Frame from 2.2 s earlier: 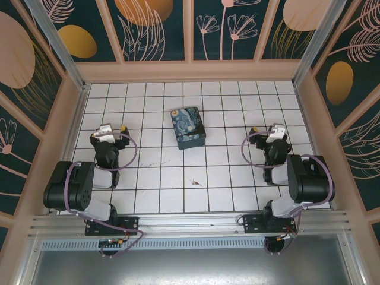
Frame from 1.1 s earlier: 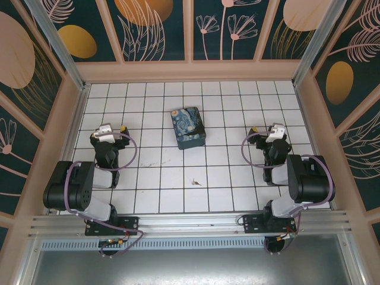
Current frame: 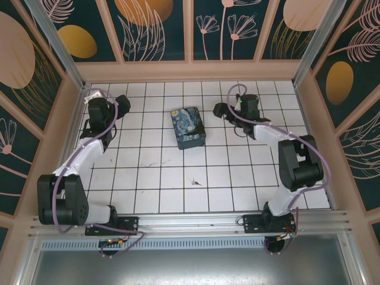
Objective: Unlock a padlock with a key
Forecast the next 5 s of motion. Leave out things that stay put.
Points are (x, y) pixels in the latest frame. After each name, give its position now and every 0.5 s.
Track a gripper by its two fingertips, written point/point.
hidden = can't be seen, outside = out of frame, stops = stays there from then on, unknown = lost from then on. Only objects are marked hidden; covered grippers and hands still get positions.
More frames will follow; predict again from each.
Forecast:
blue Starry Night tin box: (188, 128) (180, 129) (166, 134) (166, 134) (173, 135) (173, 135) (173, 135) (174, 135) (180, 135) (185, 136) (187, 136)
small blue padlock: hidden hidden (180, 143) (180, 143) (183, 145) (183, 145) (183, 145) (183, 146) (184, 149) (186, 151) (188, 151)
robot's left gripper: (105, 108)/(121, 97) (122, 106)/(137, 94) (134, 105)/(149, 95) (159, 112)/(174, 104) (188, 102)/(203, 97) (149, 112)/(168, 105) (140, 137)/(158, 128) (151, 134)/(167, 126) (158, 129)/(173, 121) (165, 129)/(181, 121) (165, 123)/(182, 117)
robot's right gripper: (216, 109)/(232, 114) (179, 125)/(195, 129) (180, 118)/(197, 124) (199, 133)/(216, 139) (205, 133)/(221, 140) (202, 118)/(217, 124) (189, 111)/(202, 117) (182, 112)/(194, 118) (185, 122)/(197, 128) (191, 125)/(203, 131) (203, 121)/(218, 129)

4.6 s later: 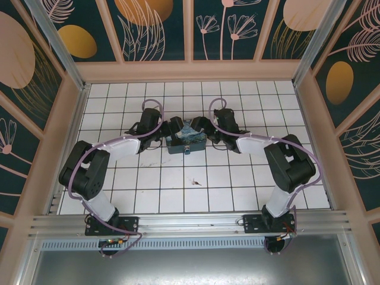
robot's left gripper: (166, 128)/(181, 121) (162, 120)/(179, 114) (148, 129)/(164, 121) (145, 142)/(160, 134) (144, 142)/(160, 135) (145, 143)/(161, 135) (145, 144)/(161, 136) (146, 144)/(161, 136) (147, 144)/(163, 137) (156, 141)/(168, 132) (166, 141)/(171, 131)
robot's right gripper: (192, 124)/(204, 131) (207, 123)/(223, 130) (193, 161)/(207, 160) (185, 179)/(196, 175) (189, 182)/(200, 178) (190, 184)/(199, 180) (189, 185)/(196, 181) (191, 182)/(191, 182) (195, 179)/(195, 179) (201, 157)/(201, 157) (196, 139)/(196, 139)

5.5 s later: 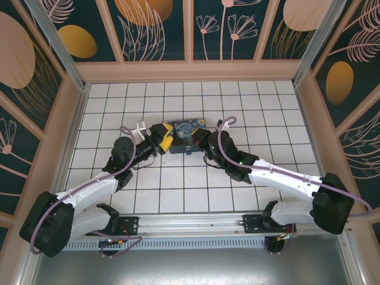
small metal key: (192, 136) (190, 136) (189, 136) (188, 136) (187, 135) (187, 136) (189, 137) (193, 140) (195, 142) stops
robot's left gripper: (172, 136)/(171, 125) (174, 136)/(177, 131) (179, 135)/(182, 134) (182, 139)/(185, 138) (184, 136)/(187, 135) (186, 136)/(187, 136) (188, 137)/(188, 137) (193, 139)/(193, 139) (195, 144)/(195, 145) stops
robot's right gripper: (195, 131)/(195, 131) (195, 131)/(195, 131) (192, 131)/(192, 131) (191, 131)/(191, 131) (189, 130)/(190, 130) (190, 130)/(190, 130) (192, 131)/(195, 134) (203, 125)/(209, 128) (199, 134)/(204, 134) (195, 139)/(200, 138) (195, 141)/(197, 141)

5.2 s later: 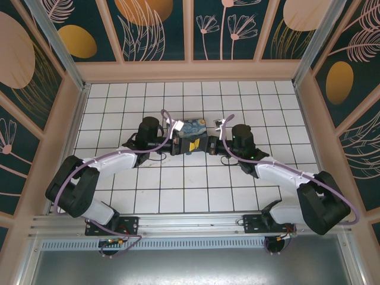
small metal key: (195, 144) (195, 144) (195, 145) (195, 145) (195, 144) (205, 145) (208, 144) (193, 139) (180, 134) (177, 131) (176, 130)
robot's left gripper: (196, 145)/(196, 145) (195, 145)/(195, 145) (195, 145)/(196, 145) (196, 145)/(196, 145) (196, 146)/(196, 146) (193, 138)/(197, 139) (180, 128)/(185, 125) (176, 127)/(176, 121) stops
robot's right gripper: (195, 142)/(197, 142) (196, 141)/(196, 141) (196, 140)/(200, 139) (194, 143)/(197, 142) (196, 141)/(196, 141) (207, 144)/(207, 144) (213, 144)/(213, 144) (195, 137)/(195, 137) (183, 132)/(183, 132) (181, 130)/(181, 130) (179, 130)/(179, 130)

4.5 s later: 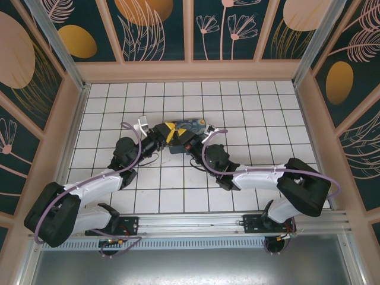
small metal key: (177, 131) (176, 130) (175, 130) (174, 129) (176, 129) (186, 126) (189, 130) (192, 133) (194, 136) stops
robot's left gripper: (174, 127)/(174, 123) (174, 127)/(173, 122) (174, 127)/(173, 124) (173, 126)/(173, 126) (175, 127)/(175, 127) (184, 123)/(184, 123) (191, 129)/(192, 129) (192, 131)/(192, 131) stops
robot's right gripper: (181, 130)/(181, 130) (179, 130)/(179, 130) (177, 130)/(177, 130) (176, 130)/(176, 130) (183, 134)/(185, 137) (206, 137)/(210, 138) (202, 137)/(204, 136) (195, 137)/(197, 136) (192, 136)/(194, 135) (192, 137)/(194, 137) (193, 142)/(195, 141)

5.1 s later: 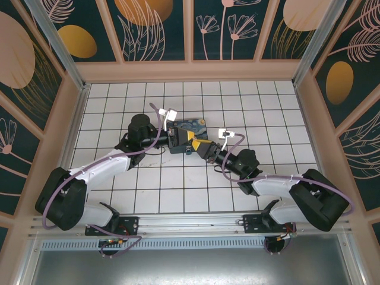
small metal key: (195, 138) (194, 138) (194, 138) (194, 138) (194, 137) (193, 136) (192, 136) (189, 136) (186, 136) stops
robot's left gripper: (194, 133)/(194, 133) (194, 133)/(194, 133) (194, 133)/(194, 133) (194, 133)/(194, 133) (194, 132)/(194, 132) (189, 130)/(194, 132) (173, 128)/(180, 130) (179, 131)/(184, 130) (181, 132)/(185, 130) stops
robot's right gripper: (193, 142)/(195, 141) (194, 140)/(196, 139) (194, 139)/(195, 138) (195, 139)/(195, 139) (194, 138)/(194, 138) (195, 138)/(195, 138) (203, 136)/(203, 136) (192, 138)/(192, 138) (185, 136)/(185, 136) stops

